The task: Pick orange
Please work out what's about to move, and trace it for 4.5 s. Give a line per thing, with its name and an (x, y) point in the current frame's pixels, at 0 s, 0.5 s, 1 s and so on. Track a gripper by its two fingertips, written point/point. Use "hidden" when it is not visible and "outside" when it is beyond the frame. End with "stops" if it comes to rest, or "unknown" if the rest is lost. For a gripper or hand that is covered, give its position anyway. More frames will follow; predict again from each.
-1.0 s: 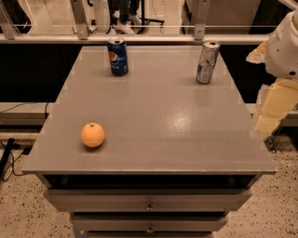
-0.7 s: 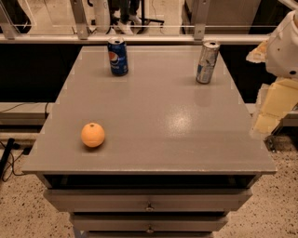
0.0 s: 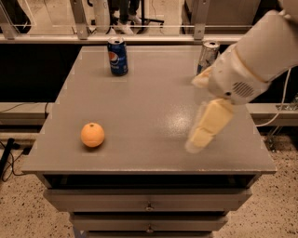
orange: (93, 135) (93, 135) (93, 135) (93, 135) (93, 135) (93, 134) (95, 130) (97, 126) (98, 113) (98, 93)
robot gripper: (192, 149)/(193, 82) (154, 153)/(161, 88) (151, 150)/(160, 87) (115, 147)/(132, 86) (96, 150)/(115, 90) (85, 151)/(103, 97) (84, 144)/(98, 106) (84, 137)/(93, 114) (84, 120)/(92, 104) (84, 98)/(92, 82)

